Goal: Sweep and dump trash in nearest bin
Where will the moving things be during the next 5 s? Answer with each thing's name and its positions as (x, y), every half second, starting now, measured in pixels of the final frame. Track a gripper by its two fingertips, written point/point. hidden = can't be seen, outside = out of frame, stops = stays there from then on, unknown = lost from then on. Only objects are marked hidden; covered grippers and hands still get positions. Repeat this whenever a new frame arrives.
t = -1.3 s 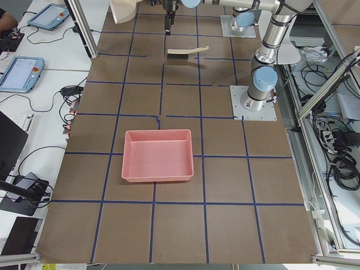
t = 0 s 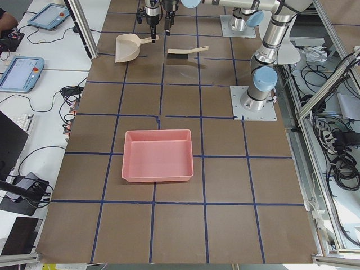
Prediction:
beige dustpan: (130, 47) (132, 49) (134, 51) (136, 54) stops
robot's right gripper: (154, 43)/(154, 40) (156, 46)/(156, 43) (158, 47)/(158, 44) (159, 50)/(159, 47) (159, 50)/(159, 46) (154, 44)/(155, 36) (155, 24)/(155, 16) outside outside stops

